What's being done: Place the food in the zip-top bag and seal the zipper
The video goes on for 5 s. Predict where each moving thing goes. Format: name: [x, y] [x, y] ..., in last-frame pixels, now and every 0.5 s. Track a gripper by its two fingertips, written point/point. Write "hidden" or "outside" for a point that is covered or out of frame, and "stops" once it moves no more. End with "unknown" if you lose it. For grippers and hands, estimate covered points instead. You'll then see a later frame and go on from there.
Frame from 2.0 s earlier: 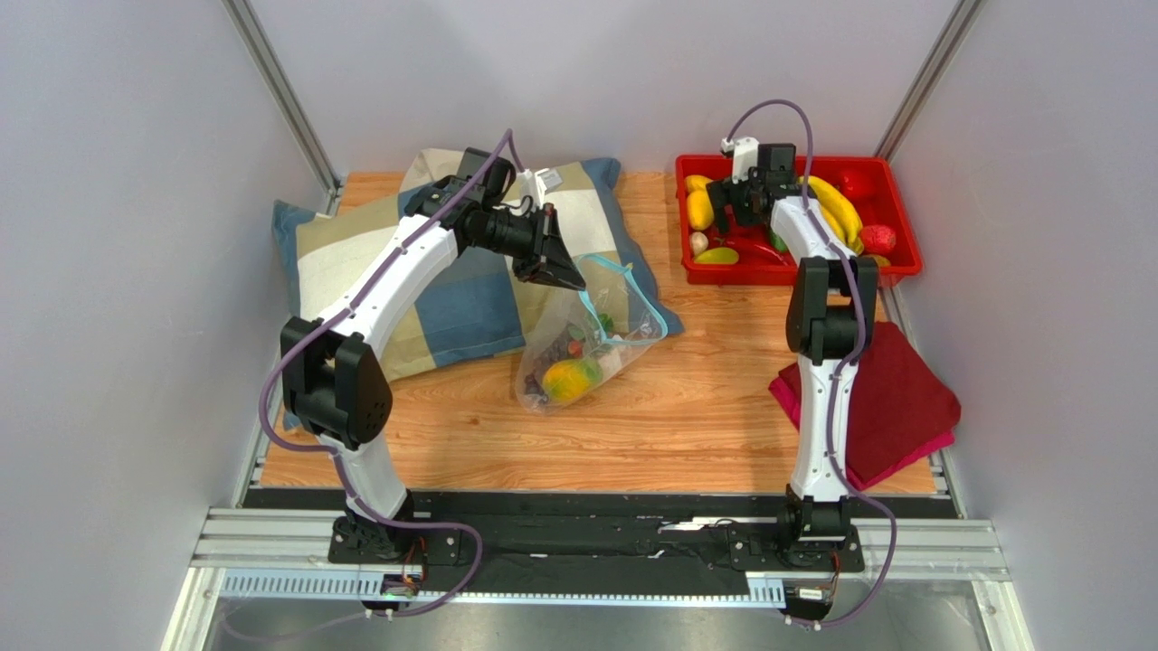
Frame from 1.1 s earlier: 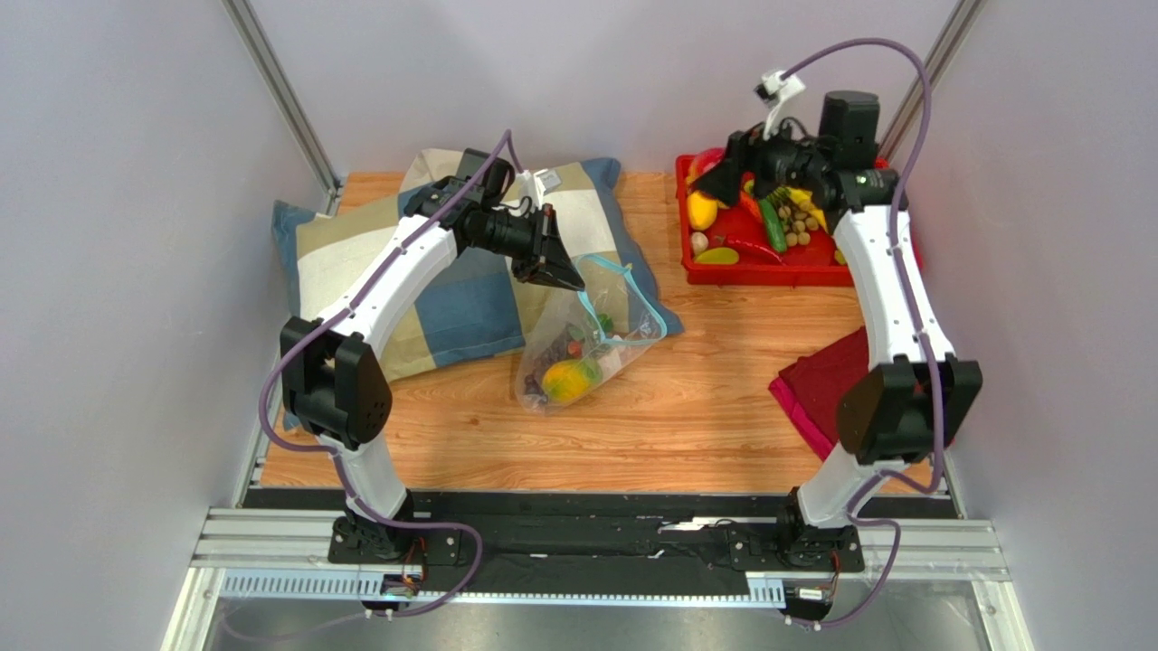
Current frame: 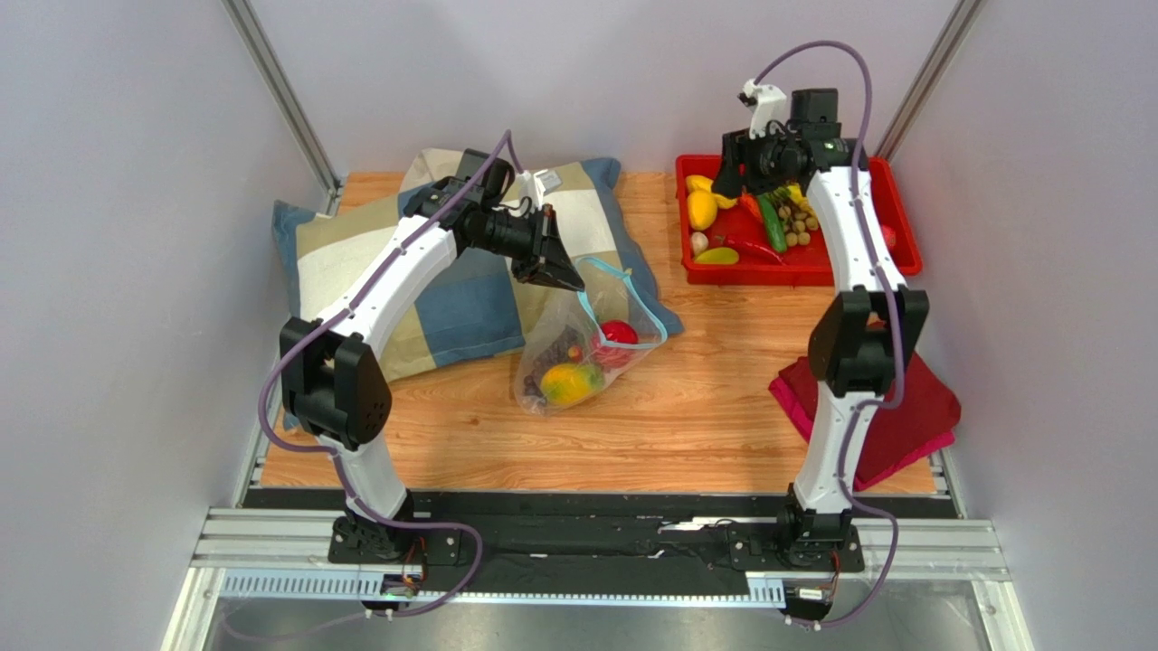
green cucumber: [771, 222] [771, 222] [770, 221] [768, 196] [760, 159] [752, 152] [738, 186] [724, 215] stops
orange carrot with green top: [749, 204] [749, 204] [748, 205] [751, 202] [746, 190] [743, 181] [747, 197] [746, 216] [745, 221] [749, 220] [759, 222]
right gripper: [727, 161]/[720, 193] [745, 192]/[756, 210] [758, 214]/[777, 221] [761, 201]/[774, 206] [753, 174]/[761, 183] [742, 169]/[751, 180] [733, 194]/[739, 206] [727, 194]/[724, 218] [735, 181]/[726, 210] [739, 168]/[730, 195] [732, 172]/[723, 197]

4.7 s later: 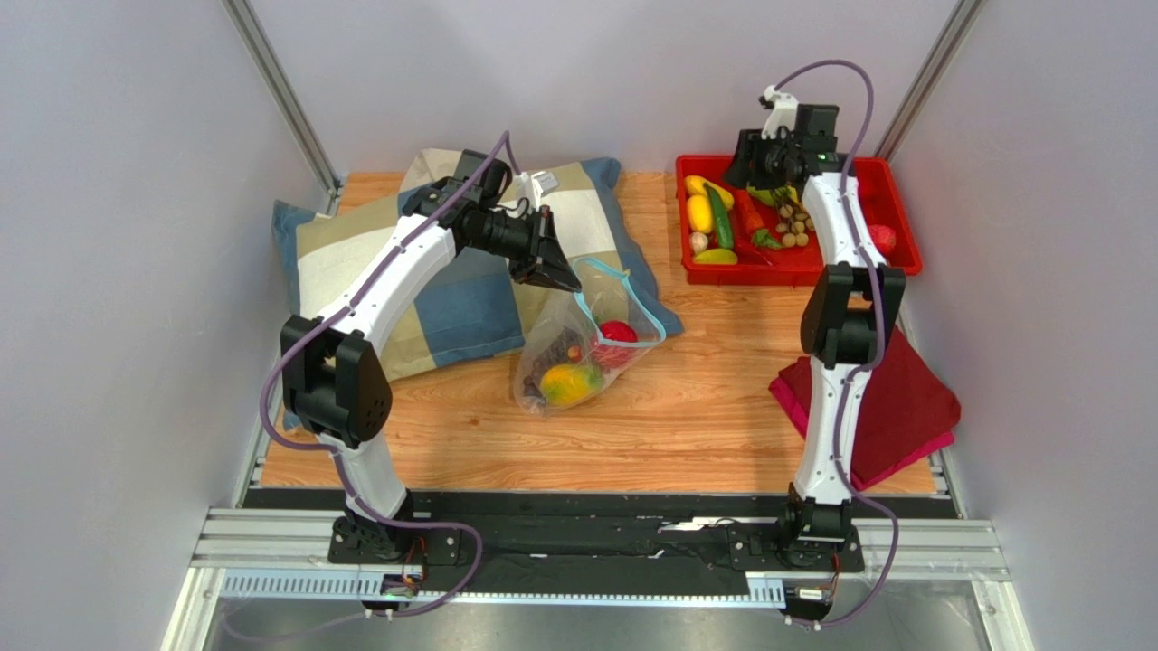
green cucumber: [720, 217] [720, 217] [724, 219] [725, 192] [660, 215] [609, 292] [604, 335] [605, 340] [610, 348] [607, 356] [597, 360]
yellow-green mango: [570, 383] [570, 383] [570, 383] [570, 383] [570, 383] [570, 384] [571, 387] [565, 389] [569, 391] [577, 399] [581, 405]
dark purple grapes: [550, 363] [550, 363] [550, 363] [550, 363] [550, 363] [550, 364] [551, 365] [547, 363] [551, 364] [562, 370] [574, 380]
right gripper: [738, 157]/[729, 183] [726, 186]/[717, 210] [722, 199]/[717, 213] [720, 177]/[724, 190] [653, 202]/[660, 215] [603, 284]/[609, 297] [609, 309]/[605, 326] [628, 323]/[614, 363] [645, 298]/[635, 328] [631, 333]/[629, 340] [608, 320]/[606, 327]

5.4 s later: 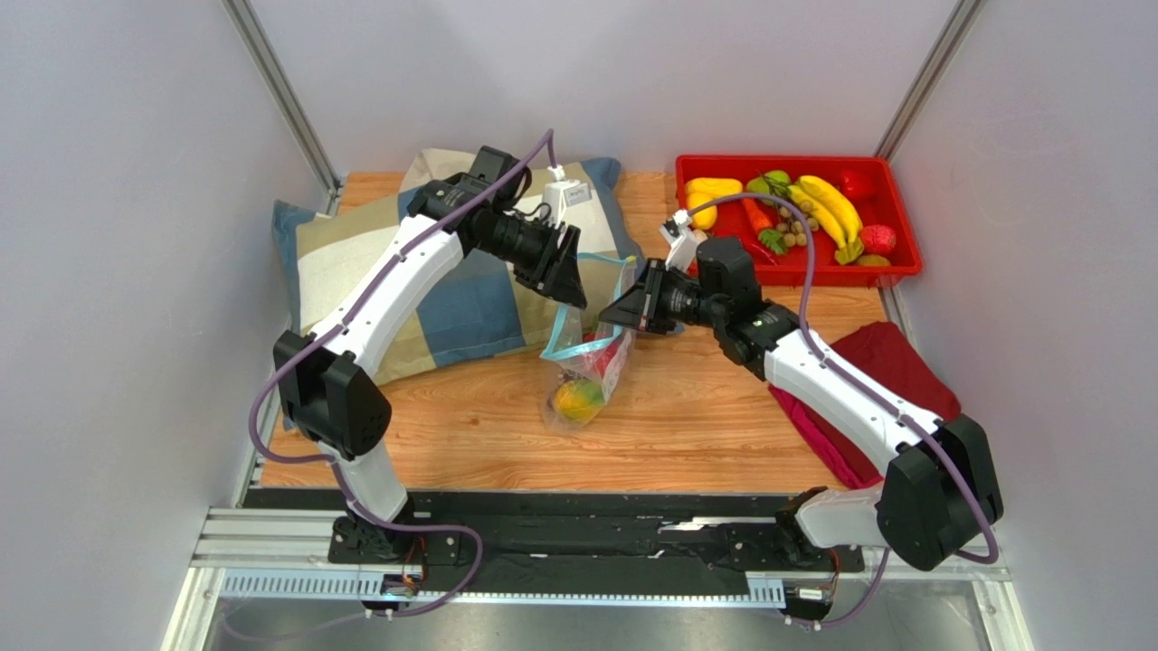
red apple: [604, 354] [590, 353] [589, 351] [586, 352] [582, 356] [579, 361] [578, 363] [580, 370] stops
green cucumber: [593, 358] [583, 360] [580, 357] [576, 354] [572, 348] [570, 344] [569, 345] [578, 344] [585, 344] stops
yellow-green mango: [577, 400] [568, 394] [564, 393] [559, 391] [550, 388] [545, 387] [541, 387] [541, 380] stops
left gripper: [586, 304]/[575, 307] [561, 340]/[543, 338] [558, 340]/[545, 341] [545, 339]/[537, 341] [524, 337]/[519, 339] [519, 336]/[514, 338] [518, 339]/[511, 341] [567, 317]/[524, 328] [626, 316]/[595, 329] [657, 320]/[644, 331] [657, 322]/[649, 328]
right gripper: [603, 313]/[601, 320] [606, 311]/[604, 318] [606, 308]/[604, 316] [606, 308]/[603, 318] [647, 289]/[635, 325] [656, 283]/[646, 322] [645, 289]/[642, 304] [646, 309]/[645, 316] [653, 319]/[651, 325] stops

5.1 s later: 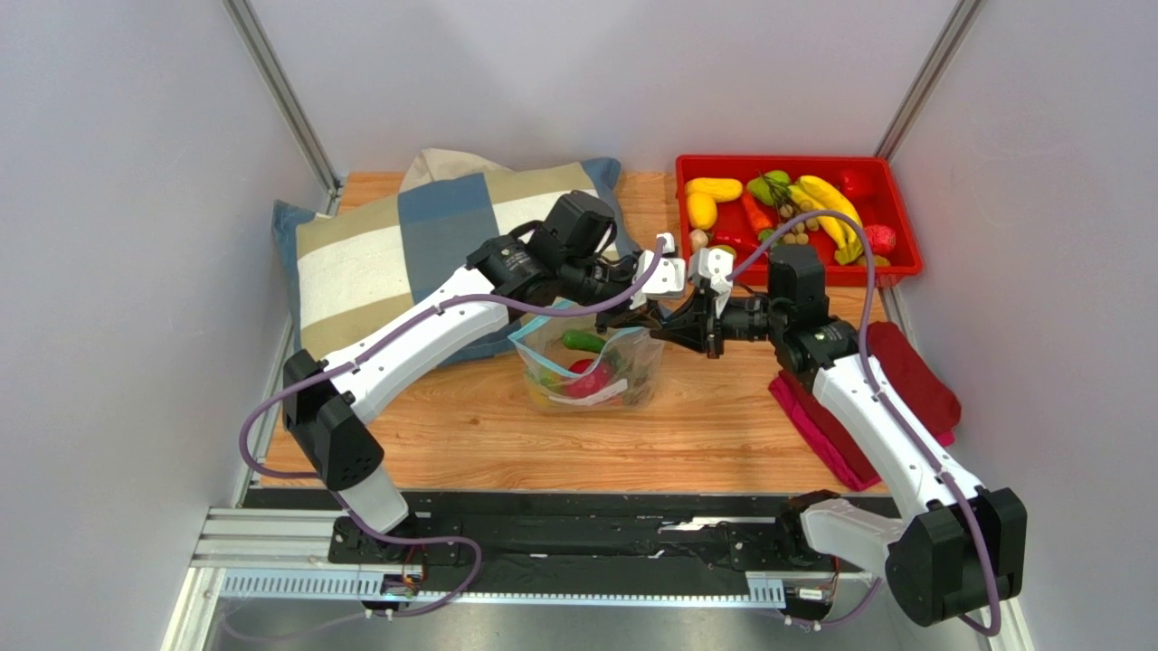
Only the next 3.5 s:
green cucumber: [590, 344] [593, 345] [595, 345] [597, 345] [595, 357] [584, 372] stops
yellow-green mango: [546, 376] [543, 376] [543, 376] [545, 374] [541, 380] [534, 399] [530, 380] [530, 380]
dark purple grapes: [624, 387] [622, 387] [622, 387] [621, 389] [616, 398] [593, 417] [588, 403] [588, 403]
left gripper: [657, 322]/[650, 327] [635, 324]/[628, 327] [582, 318]/[576, 324] [524, 325]/[519, 329] [506, 332]/[501, 336] [502, 309]/[496, 316] [524, 246]/[506, 302] [452, 248]/[456, 309]
right gripper: [653, 327]/[651, 335] [662, 326]/[660, 331] [673, 322]/[673, 327] [677, 320]/[677, 326] [674, 337]/[674, 342] [649, 303]/[648, 311] [701, 255]/[669, 293] [753, 259]/[718, 298]

